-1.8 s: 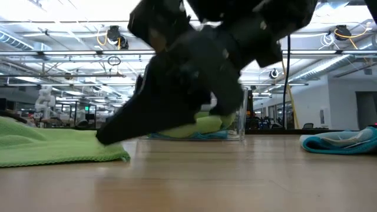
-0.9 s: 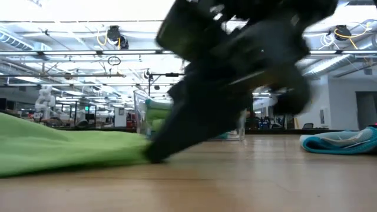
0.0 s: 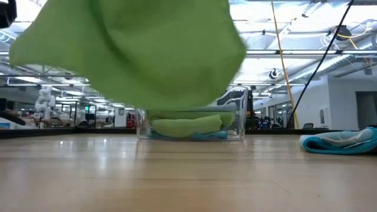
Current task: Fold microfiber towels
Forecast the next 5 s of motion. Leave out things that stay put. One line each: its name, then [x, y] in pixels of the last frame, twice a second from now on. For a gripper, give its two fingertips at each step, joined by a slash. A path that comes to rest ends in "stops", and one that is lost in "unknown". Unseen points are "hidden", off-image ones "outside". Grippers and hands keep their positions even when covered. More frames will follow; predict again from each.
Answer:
green microfiber towel: [135, 38] [137, 56] [139, 65] [133, 65] [125, 61] [117, 54] [164, 81] [184, 102] [191, 121] [204, 157] [206, 160]
robot's right gripper: outside outside outside outside outside outside outside outside outside [365, 0]/[329, 44] [300, 73]/[288, 89]

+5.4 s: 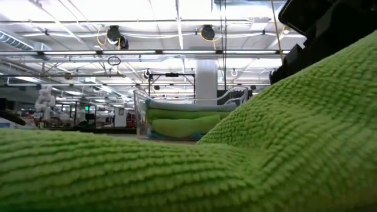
green microfiber towel: [206, 160] [206, 159] [140, 139] [109, 130] [108, 131] [106, 135] [90, 101] [85, 94] [85, 96] [83, 94] [78, 88]
robot's left gripper: outside outside [45, 86]/[42, 90] [136, 44]/[135, 37] [169, 119]/[159, 112] [151, 148]/[149, 147] [137, 37]/[136, 37] [135, 35]/[134, 33] [141, 39]/[138, 36] [140, 41]/[136, 38] [128, 35]/[123, 31]
robot's right gripper: [282, 83]/[274, 91] [259, 94]/[254, 100] [250, 115]/[248, 118] [258, 108]/[251, 115] [289, 100]/[273, 110] [276, 100]/[262, 109] [212, 149]/[211, 147] [172, 129]/[179, 136] [150, 125]/[165, 135] [150, 113]/[168, 127] [164, 123]/[169, 125]

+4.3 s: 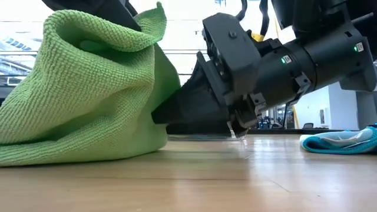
green microfiber towel: [85, 97] [80, 90] [75, 84] [80, 86] [89, 90] [97, 94] [102, 100] [107, 106] [117, 118] [130, 133] [133, 144]
robot's left gripper: [141, 41]/[137, 38] [136, 40]/[132, 36] [114, 22]/[107, 17] [145, 27]/[140, 23] [152, 32]/[149, 28] [157, 25]/[154, 21] [155, 25]/[152, 21] [157, 17]/[154, 11] [164, 9]/[161, 5] [201, 87]/[200, 87] [200, 101]/[200, 102]
robot's right gripper: [151, 122]/[167, 134] [158, 118]/[173, 126] [171, 123]/[172, 123] [189, 104]/[192, 107] [174, 77]/[189, 96] [174, 121]/[189, 124] [180, 127]/[181, 127] [200, 135]/[200, 135] [188, 124]/[188, 124] [195, 139]/[194, 136] [216, 142]/[209, 126]

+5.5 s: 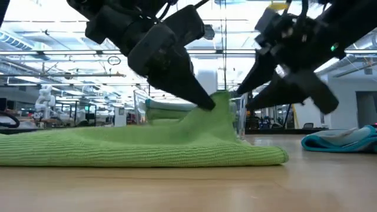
green microfiber towel: [141, 145] [141, 147] [141, 147] [130, 147] [118, 148] [109, 148] [112, 148] [108, 154] [118, 159] [121, 160] [121, 160]
robot's left gripper: [214, 106]/[214, 106] [213, 90]/[215, 88] [134, 92]/[127, 88] [36, 157]/[31, 160] [46, 126]/[44, 126] [22, 111]/[20, 110] [37, 109]/[26, 107] outside outside [55, 34]/[45, 20] [188, 57]/[186, 44]
robot's right gripper: [246, 113]/[240, 97] [252, 76]/[245, 75] [217, 74]/[216, 81] [226, 164]/[226, 163] [229, 134]/[228, 135] [227, 131]/[227, 131] [202, 100]/[202, 101] [212, 164]/[213, 164] [229, 152]/[229, 152] [212, 95]/[211, 96] [277, 97]/[275, 98]

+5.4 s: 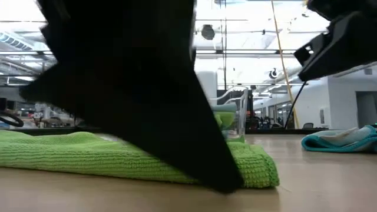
green microfiber towel: [121, 160] [131, 145] [139, 129] [141, 112] [144, 119] [137, 112] [130, 106] [167, 68] [198, 68] [138, 88] [168, 53]
robot's left gripper: [221, 150]/[231, 178] [228, 171]/[232, 180] [219, 104]/[219, 104] [203, 63]/[203, 63] [198, 72]/[198, 72] [204, 73]/[204, 73] [208, 52]/[208, 52] outside outside outside outside
robot's right gripper: [304, 80]/[301, 82] [312, 73]/[309, 74] [293, 78]/[269, 84] [258, 139]/[231, 136] [265, 144]/[237, 140] [262, 159]/[243, 151] [234, 136]/[233, 135] outside outside outside outside

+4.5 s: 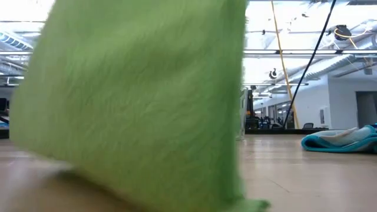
green microfiber towel: [138, 88] [168, 53] hidden hidden [171, 111] [172, 110] [169, 117] [165, 117] [162, 117] [160, 120] [164, 132]
robot's left gripper: outside outside outside outside [179, 41]/[180, 41] [165, 40]/[165, 40] [165, 55]/[165, 56] [154, 28]/[154, 28] [146, 44]/[146, 45] [141, 74]/[141, 75] [137, 68]/[132, 64]
robot's right gripper: outside outside outside [215, 15]/[215, 16] [213, 41]/[213, 41] [206, 42]/[206, 42] [192, 54]/[192, 54] [181, 37]/[181, 37] [199, 55]/[199, 55] [203, 89]/[203, 89] [223, 78]/[218, 86]

